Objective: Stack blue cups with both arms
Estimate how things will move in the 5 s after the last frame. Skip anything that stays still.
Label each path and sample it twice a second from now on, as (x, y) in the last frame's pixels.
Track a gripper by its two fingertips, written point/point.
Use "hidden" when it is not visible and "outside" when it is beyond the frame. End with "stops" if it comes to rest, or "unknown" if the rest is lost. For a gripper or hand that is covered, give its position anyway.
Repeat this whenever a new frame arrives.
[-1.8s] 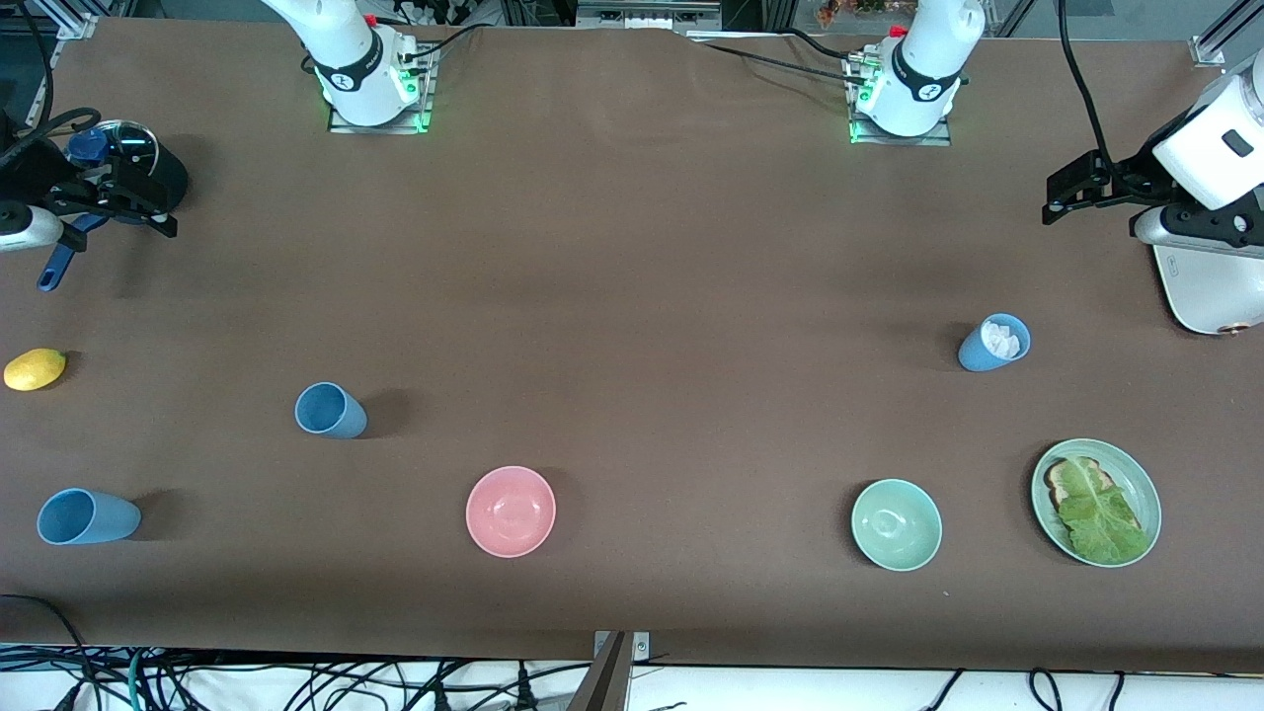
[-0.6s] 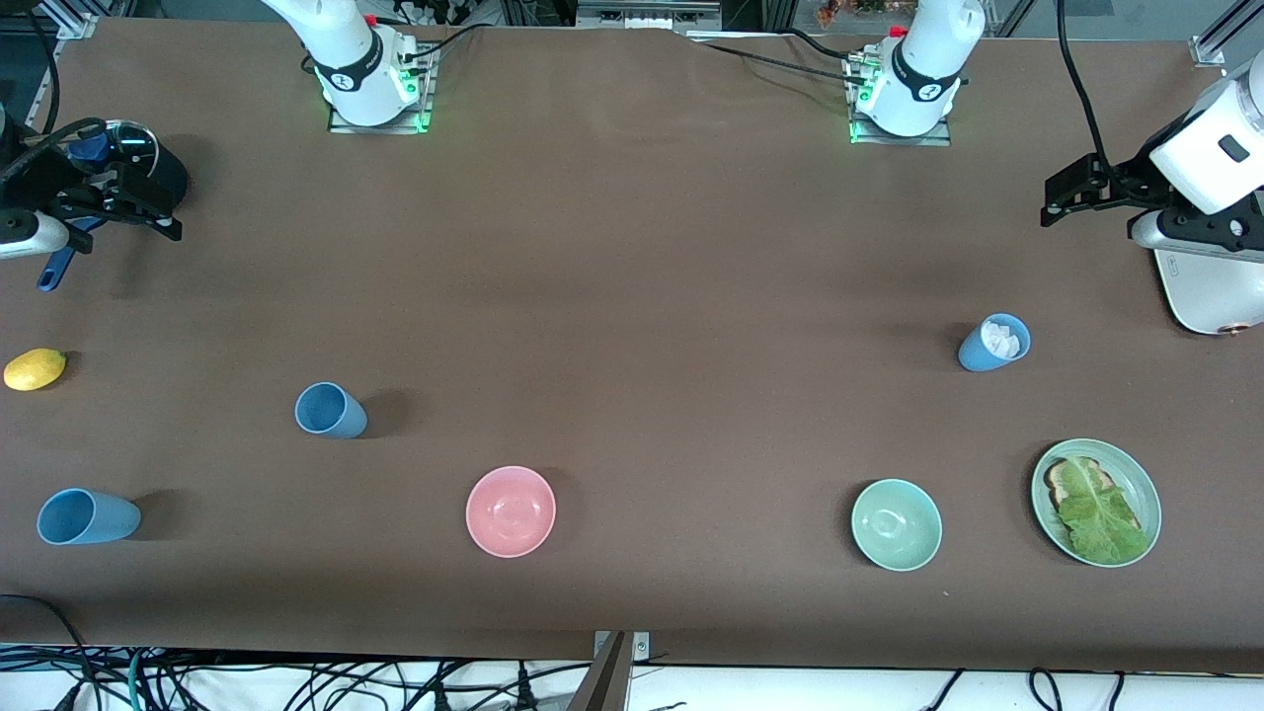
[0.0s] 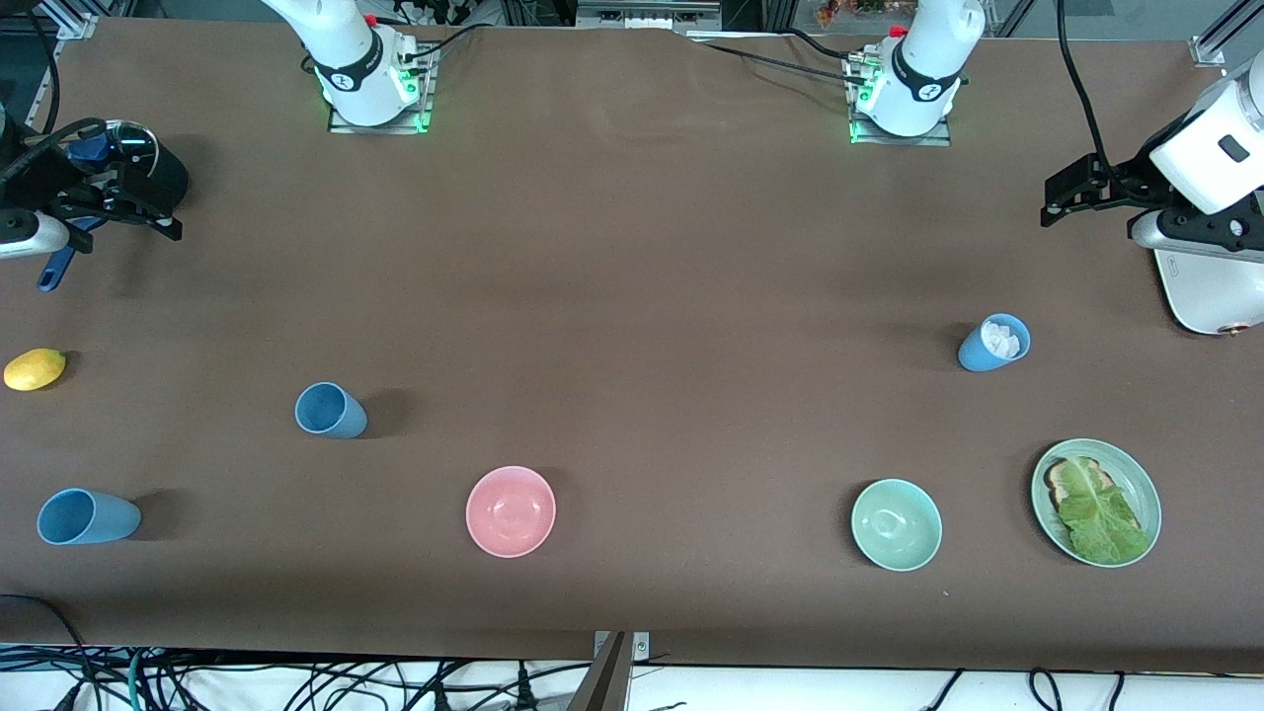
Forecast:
robot's left gripper: (1046, 218)/(1126, 229) (1046, 218)/(1126, 229) (1046, 218)/(1126, 229) (1046, 218)/(1126, 229) (1046, 219)/(1126, 230) (1046, 223)/(1126, 234) (1048, 224)/(1129, 235) (1103, 226)/(1184, 239) (1134, 250)/(1206, 268) (1082, 290)/(1147, 307) (1042, 314)/(1103, 330)

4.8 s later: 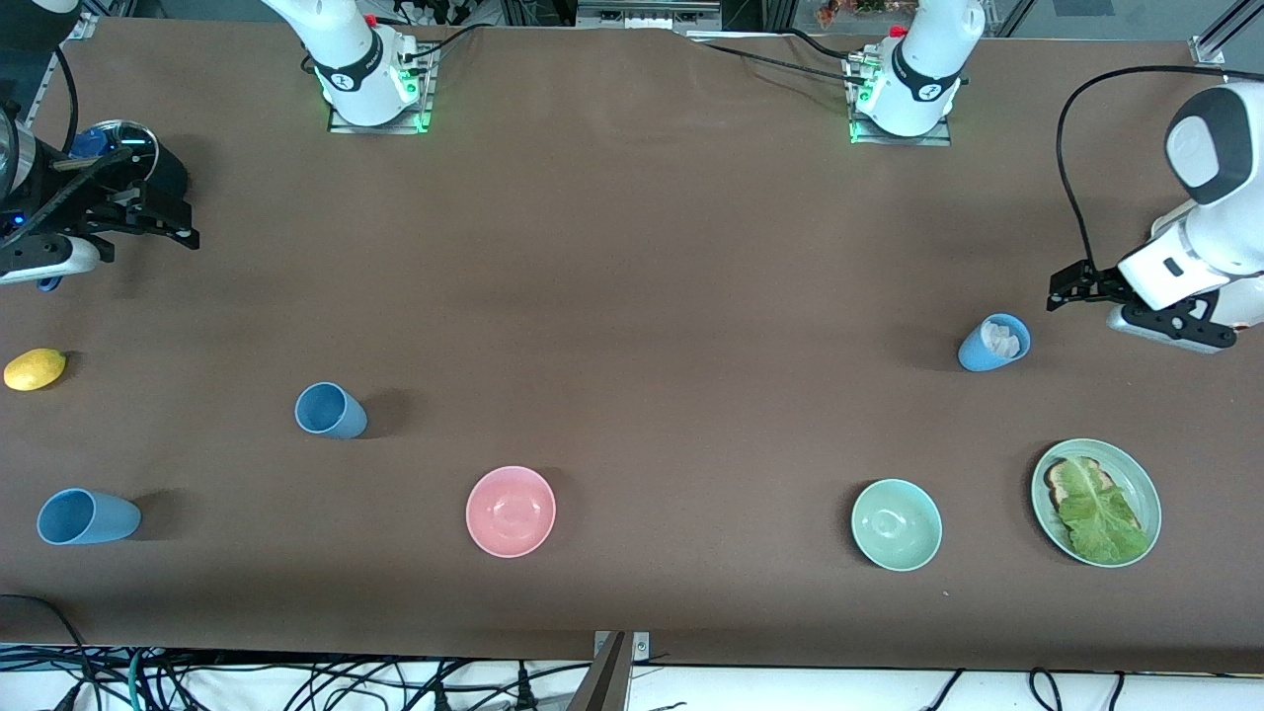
blue cup with white contents: (993, 344) (993, 344) (993, 344) (993, 344) (993, 344) (993, 344) (998, 344) (1005, 345) (1011, 345) (990, 329) (936, 309)
robot's left gripper: (1053, 305)/(1115, 322) (1034, 324)/(1094, 339) (1020, 340)/(1077, 354) (1013, 343)/(1069, 357) (1004, 344)/(1060, 357) (1001, 347)/(1056, 360) (995, 359)/(1045, 371) (1025, 368)/(1032, 370) (1033, 359)/(1037, 360) (1006, 343)/(1009, 344) (977, 319)/(980, 320)

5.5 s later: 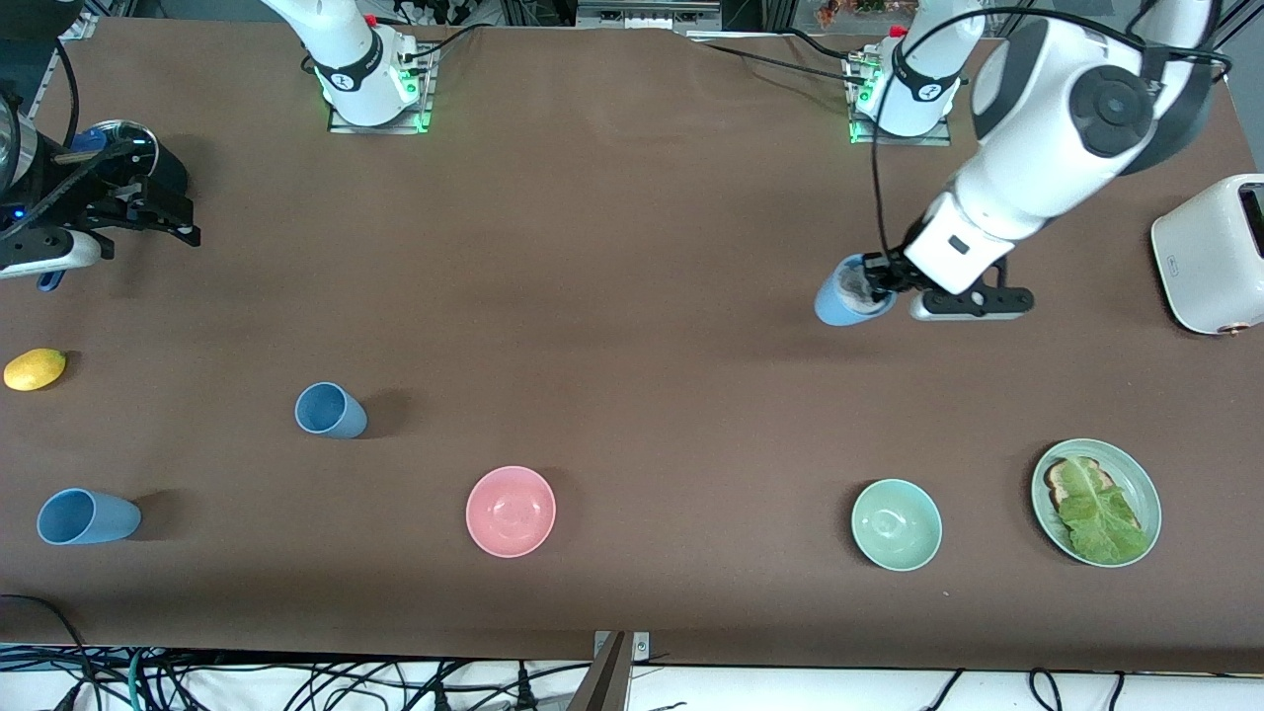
blue cup with white contents: (855, 290) (766, 263) (674, 256) (643, 289) (637, 332) (627, 345) (627, 350) (629, 356) (632, 360) stops
robot's left gripper: (877, 295)/(881, 295) (783, 262)/(788, 261) (694, 246)/(698, 244) (662, 279)/(666, 278) (658, 326)/(661, 324) (645, 336)/(648, 334) (645, 348)/(648, 346) (644, 355)/(647, 353) (640, 370)/(665, 356) (630, 376)/(677, 353) (625, 366)/(677, 347)
robot's right gripper: (114, 251)/(193, 240) (113, 250)/(193, 238) (119, 254)/(198, 243) (124, 259)/(202, 247) (125, 259)/(203, 248) (128, 262)/(205, 251) (145, 293)/(219, 282) (174, 345)/(245, 335) (197, 384)/(264, 374) (202, 397)/(267, 389) (235, 424)/(295, 416)

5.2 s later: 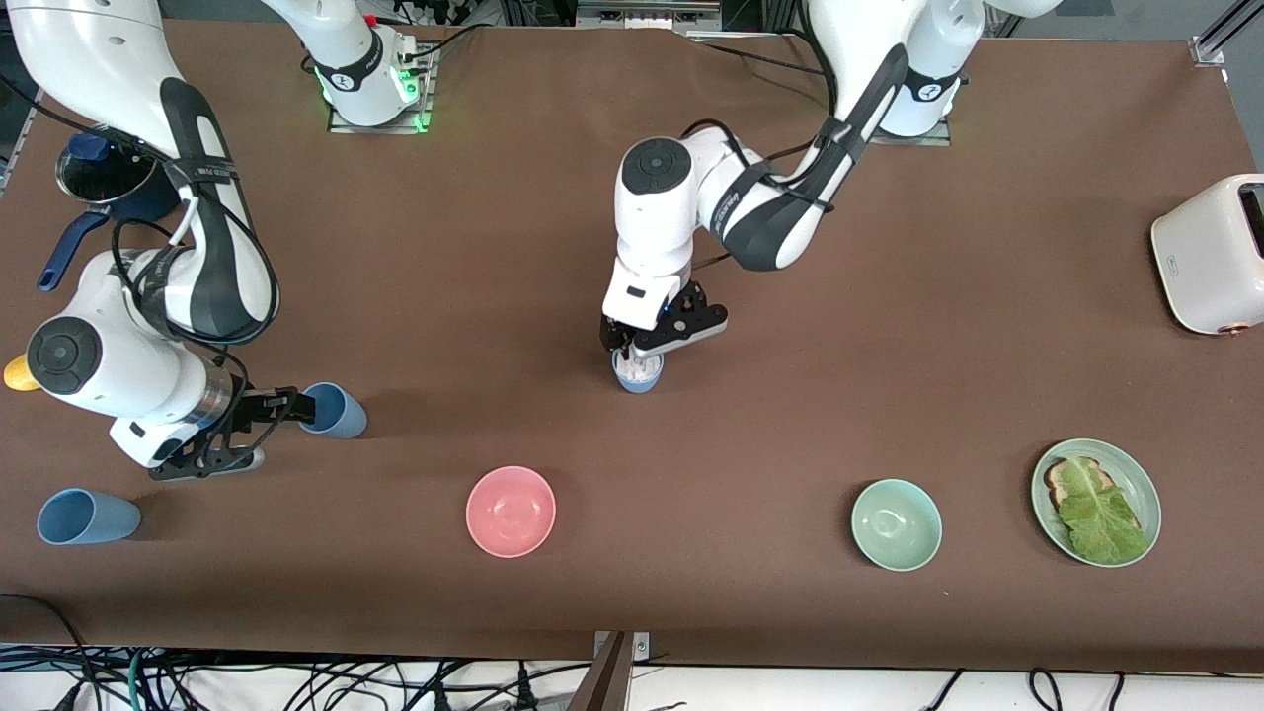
empty blue cup: (330, 411) (330, 411) (330, 411) (330, 411) (328, 414) (338, 413) (406, 390) (495, 355) (577, 329) (622, 328) (633, 336)
robot's left gripper: (625, 353)/(679, 333) (637, 304)/(697, 285) (682, 282)/(749, 264) (795, 270)/(869, 252) (929, 285)/(1009, 275) (1056, 305)/(1132, 283) (1123, 297)/(1207, 287) (1150, 249)/(1238, 239) (1126, 213)/(1212, 207) (1120, 189)/(1207, 193) (1116, 182)/(1202, 188)
robot's right gripper: (247, 426)/(305, 418) (258, 417)/(315, 409) (264, 415)/(318, 408) (286, 415)/(304, 412) (295, 416)/(298, 416) (298, 420)/(301, 420) (361, 394)/(363, 394) (465, 350)/(468, 351) (554, 309)/(557, 310) (588, 319)/(591, 319) (602, 324)/(604, 325)

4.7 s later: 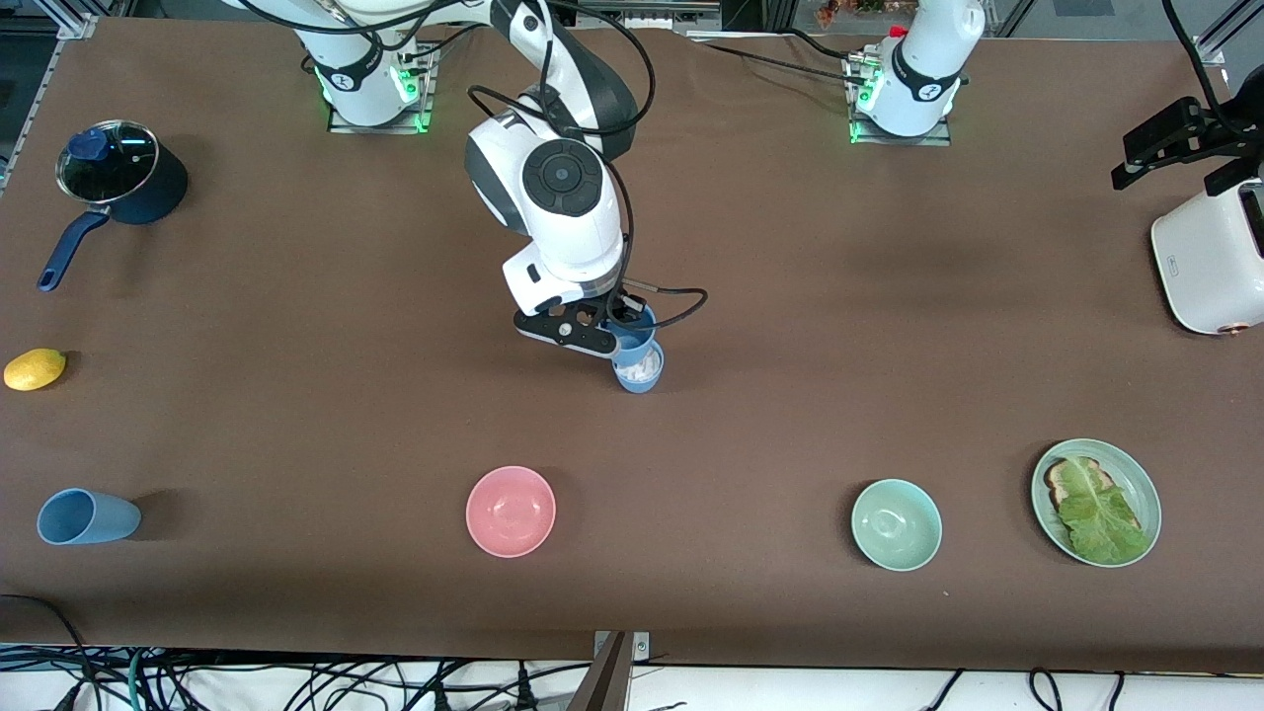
robot's left gripper: (1118, 181)/(1205, 187) (1113, 187)/(1197, 191) (1108, 187)/(1192, 191) (1099, 197)/(1181, 202) (1093, 199)/(1174, 204) stops
robot's right gripper: (598, 322)/(601, 323) (605, 327)/(608, 328) (608, 341)/(611, 342) (606, 344)/(609, 345) (608, 342)/(611, 343) (608, 337)/(611, 338) (607, 336)/(609, 337) (596, 335)/(618, 341) (555, 335)/(614, 352) (429, 339)/(499, 348) (271, 289)/(350, 292)

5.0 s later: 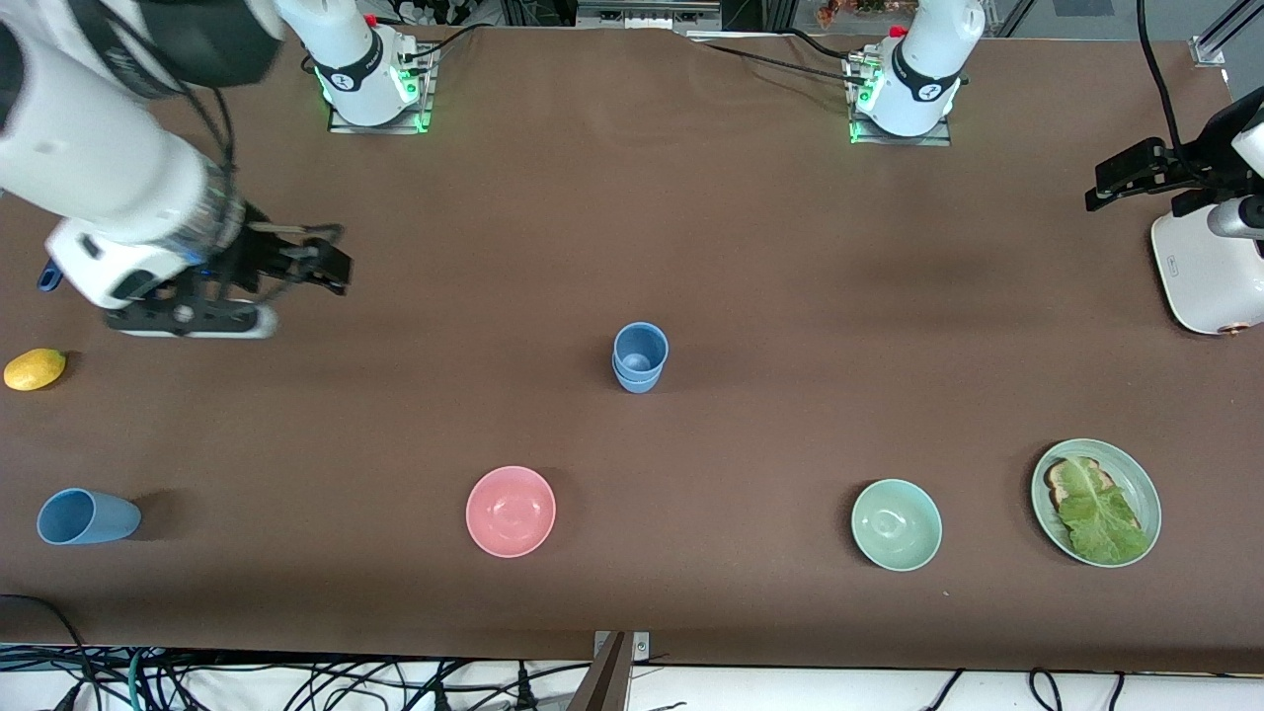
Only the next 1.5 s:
robot's right gripper: (258, 286)/(338, 288) (126, 236)/(208, 231) (113, 235)/(196, 227) (115, 235)/(198, 226)

